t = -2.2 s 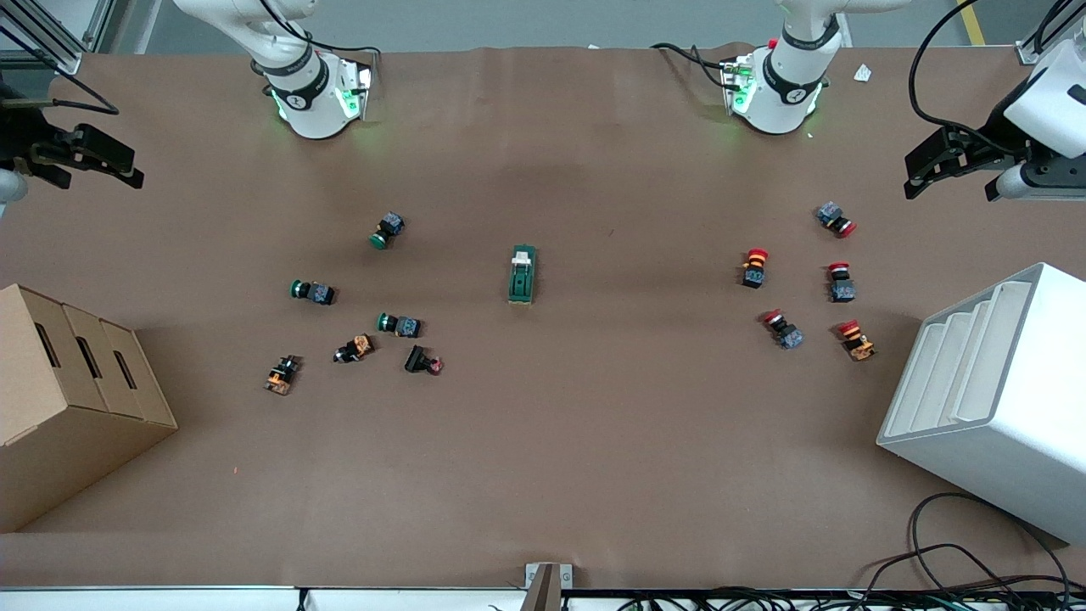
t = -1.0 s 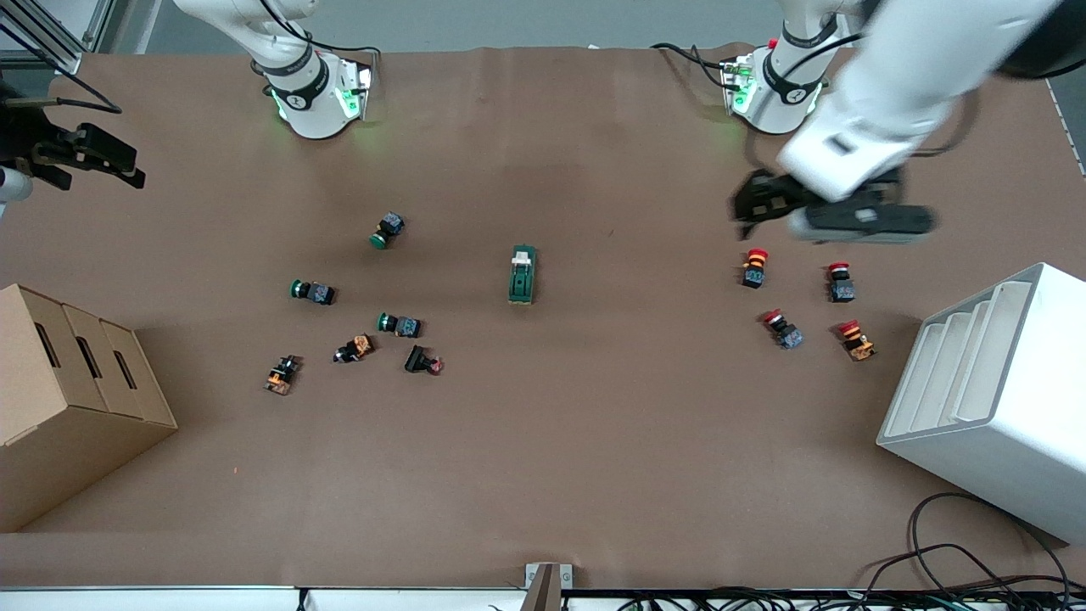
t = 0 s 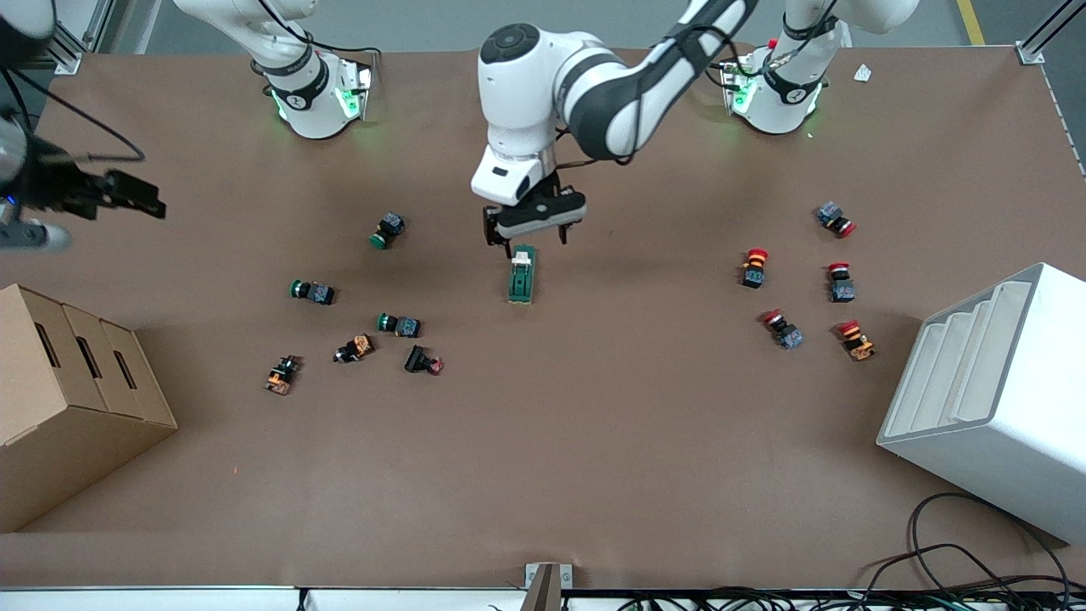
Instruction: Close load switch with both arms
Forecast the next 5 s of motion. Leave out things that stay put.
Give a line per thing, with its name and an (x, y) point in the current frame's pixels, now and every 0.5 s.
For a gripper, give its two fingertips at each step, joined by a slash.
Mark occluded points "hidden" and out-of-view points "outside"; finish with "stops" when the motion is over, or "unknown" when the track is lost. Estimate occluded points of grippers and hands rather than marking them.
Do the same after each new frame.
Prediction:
robot's left gripper: (510, 256)/(561, 242) (497, 239)/(541, 225) (502, 245)/(542, 236) (504, 245)/(544, 245) (503, 254)/(545, 256) stops
robot's right gripper: (98, 214)/(162, 213) (145, 260)/(204, 260) (310, 250)/(360, 270) (456, 248)/(496, 275) (485, 251)/(521, 275) (501, 253)/(534, 275) (519, 242)/(553, 263) (519, 251)/(552, 272) (521, 253)/(554, 277) (526, 267)/(559, 292) (529, 275)/(562, 299)

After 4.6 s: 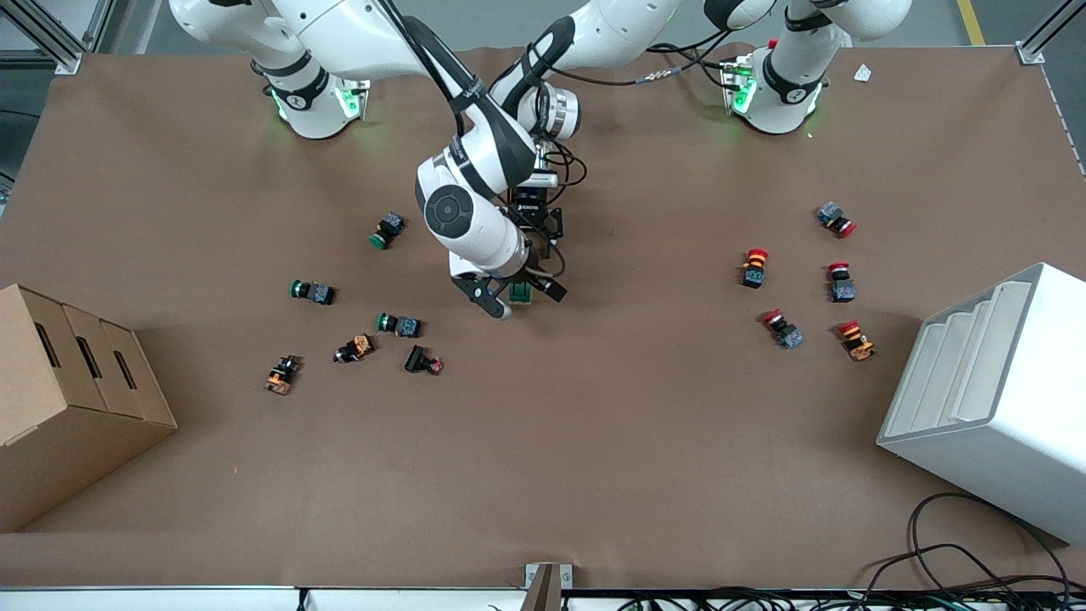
robot's left gripper: (506, 259)/(547, 260) (506, 259)/(547, 261) (506, 260)/(547, 261) (506, 260)/(547, 261) (506, 262)/(547, 264) (506, 268)/(548, 266) (493, 255)/(536, 246) (501, 251)/(550, 234) (595, 280)/(654, 258) (740, 307)/(805, 288) (845, 253)/(917, 246)
robot's right gripper: (526, 268)/(559, 293) (529, 279)/(562, 303) (519, 290)/(554, 310) (513, 303)/(548, 322) (473, 327)/(511, 344) (304, 335)/(352, 342) (176, 309)/(232, 313) (140, 262)/(199, 266) (138, 247)/(199, 249) (116, 231)/(179, 231) (87, 222)/(154, 222)

